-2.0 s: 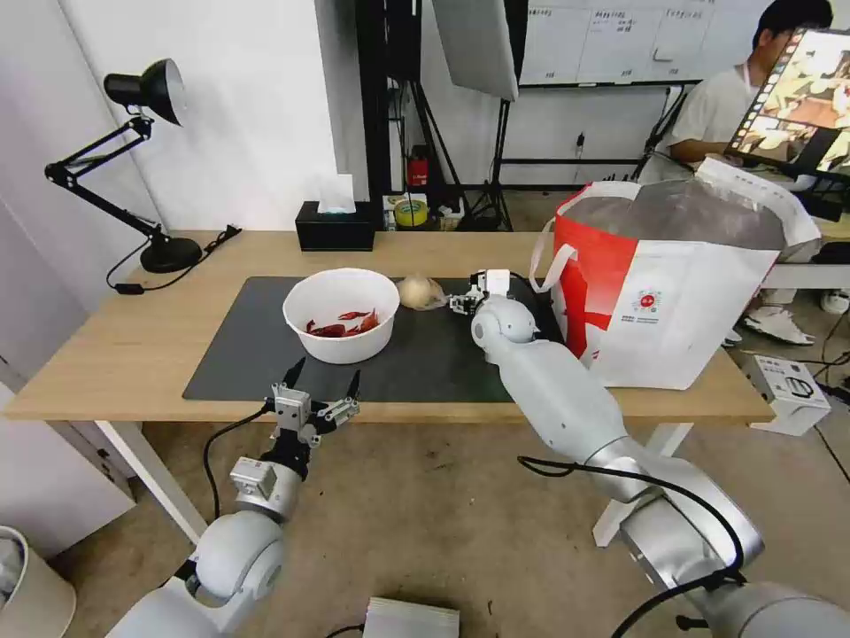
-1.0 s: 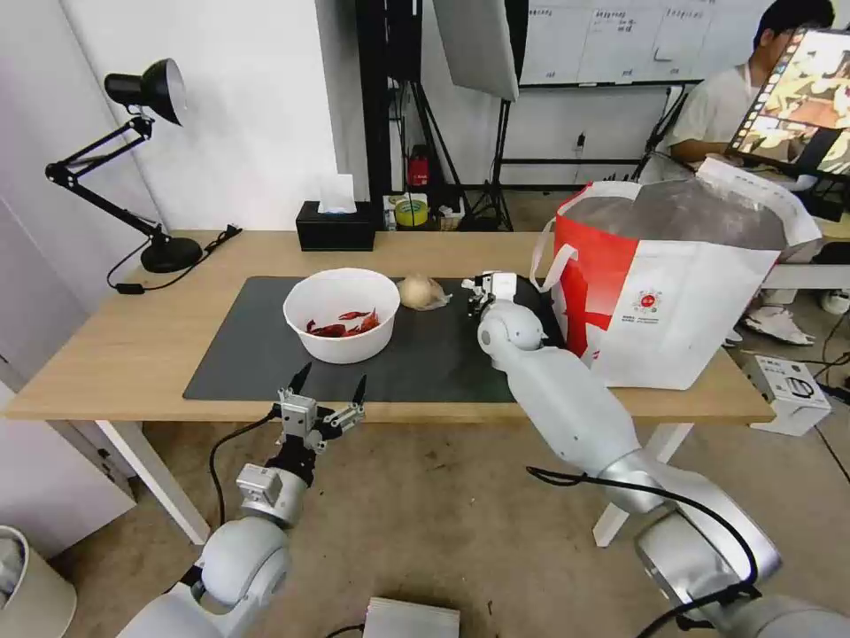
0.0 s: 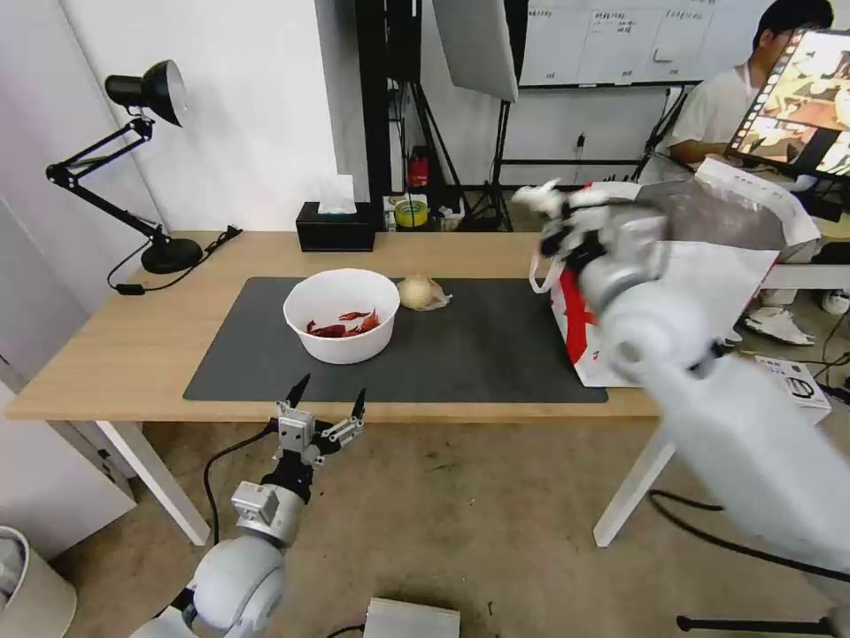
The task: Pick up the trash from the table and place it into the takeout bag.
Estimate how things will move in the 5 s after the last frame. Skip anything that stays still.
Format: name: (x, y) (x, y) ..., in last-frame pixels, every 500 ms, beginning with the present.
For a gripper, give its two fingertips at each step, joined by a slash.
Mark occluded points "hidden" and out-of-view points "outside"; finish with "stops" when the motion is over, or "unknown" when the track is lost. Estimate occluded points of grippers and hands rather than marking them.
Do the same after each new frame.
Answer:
crumpled white tissue: (538, 199) (656, 168) (671, 197) hidden hidden hidden hidden hidden hidden hidden hidden
robot's right gripper: (541, 214)/(541, 214) (664, 185)/(664, 185) (684, 215)/(661, 211) (713, 212)/(651, 203) (637, 157)/(573, 159) (557, 275)/(506, 293) (550, 369)/(502, 384) (553, 380)/(503, 396) (550, 352)/(501, 365) (508, 287)/(464, 297) (470, 272)/(430, 282)

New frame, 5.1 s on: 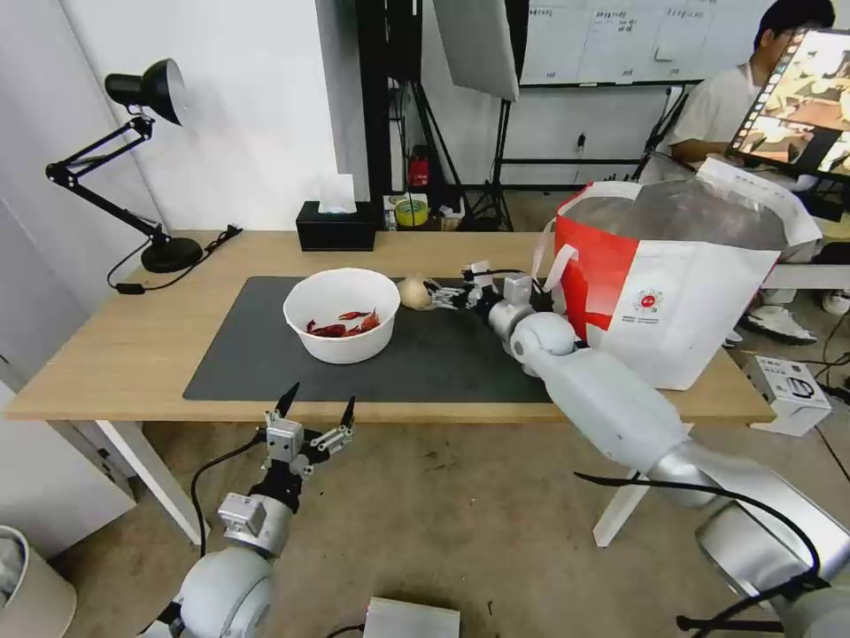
beige bun in plastic wrap: (421, 292) (421, 292) (419, 292) (419, 291) (432, 281) (439, 299) (523, 225) hidden hidden hidden hidden
robot's left gripper: (296, 386)/(354, 399) (297, 387)/(355, 399) (298, 388)/(356, 400) (297, 391)/(356, 403) (299, 392)/(358, 405) (273, 398)/(336, 408) (272, 402)/(336, 412) (276, 402)/(340, 412) (279, 399)/(343, 410) stops
robot's right gripper: (462, 272)/(424, 284) (442, 267)/(406, 283) (437, 276)/(403, 293) (425, 284)/(398, 297) (437, 282)/(428, 286) (439, 306)/(437, 307) (518, 231)/(515, 232) (659, 164)/(656, 165) (670, 218)/(662, 218) (688, 211)/(645, 210) (670, 179)/(608, 179)

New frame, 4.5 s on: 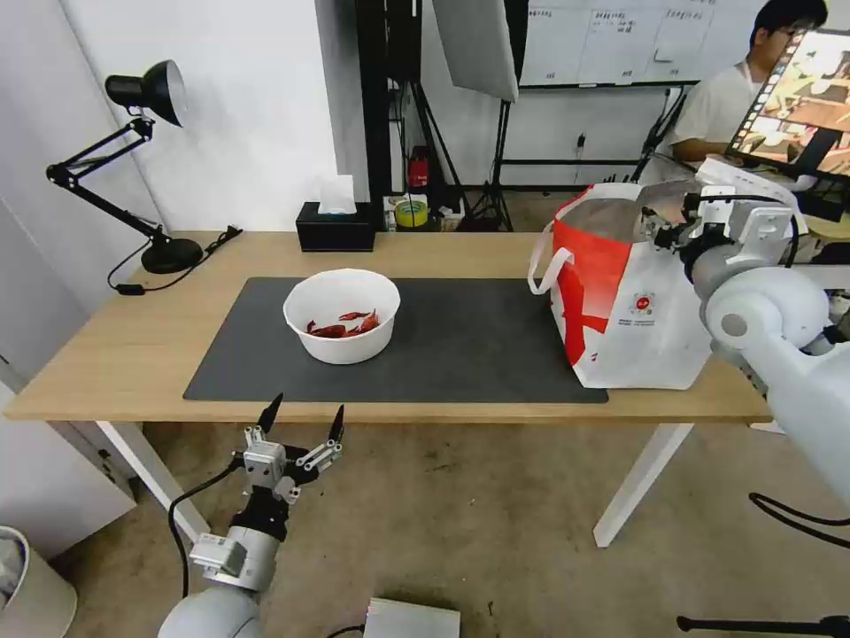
robot's left gripper: (279, 398)/(343, 408) (277, 395)/(342, 406) (264, 391)/(329, 400) (267, 393)/(332, 403) (269, 396)/(333, 406) (271, 397)/(335, 407) (234, 311)/(298, 316) (263, 299)/(317, 301) (272, 291)/(322, 292) (265, 311)/(316, 310) (271, 316)/(320, 314)
robot's right gripper: (688, 211)/(645, 210) (670, 179)/(608, 179) (559, 245)/(509, 263) (564, 364)/(511, 379) (568, 380)/(514, 394) stops

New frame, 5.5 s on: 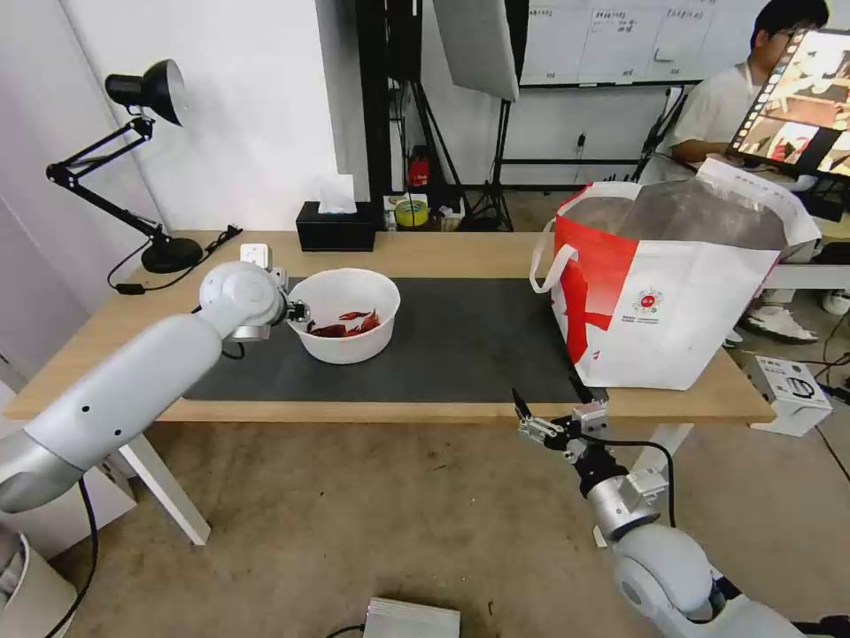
white bowl with crayfish shells: (341, 315) (339, 315) (377, 267) (430, 227) (486, 187) (549, 158) (589, 158) (589, 143) (602, 155) (628, 183) (620, 175)
robot's left gripper: (280, 316)/(304, 315) (295, 318)/(295, 318) (324, 250)/(324, 250) (371, 195)/(371, 195) (422, 166)/(422, 166) (485, 139)/(486, 139) (520, 137)/(521, 137) (512, 125)/(512, 125) (553, 130)/(553, 130) (555, 173)/(555, 173) (558, 170)/(558, 170)

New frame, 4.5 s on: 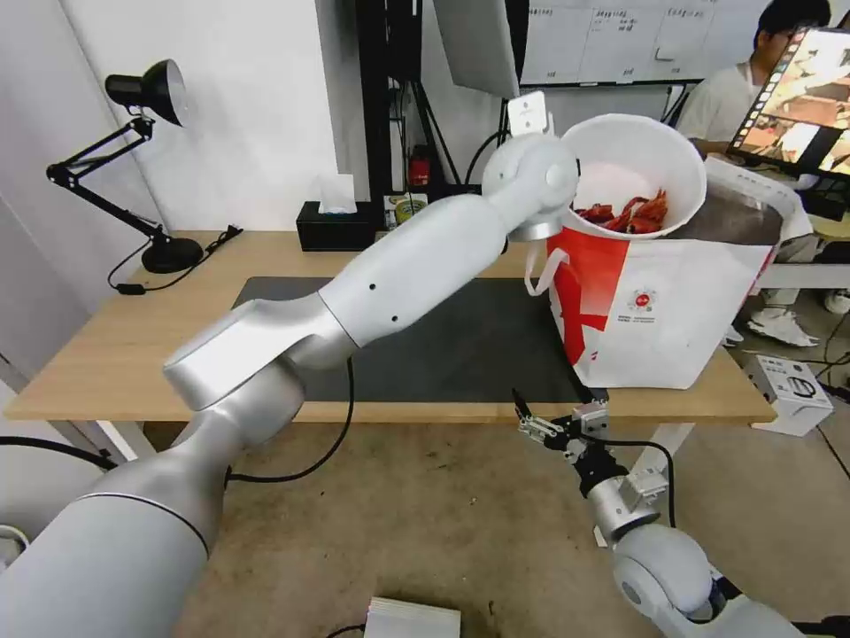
white bowl with crayfish shells: (628, 183) (620, 175) (611, 166) (640, 182) (680, 205) hidden hidden hidden hidden hidden hidden
robot's left gripper: (555, 173)/(555, 173) (558, 170)/(558, 170) (547, 146)/(547, 146) (574, 159)/(574, 159) (614, 181)/(614, 181) (590, 189)/(617, 194) (507, 165)/(567, 174) (369, 216)/(425, 222) (301, 304)/(354, 307) (271, 356)/(327, 357) (250, 384)/(309, 383)

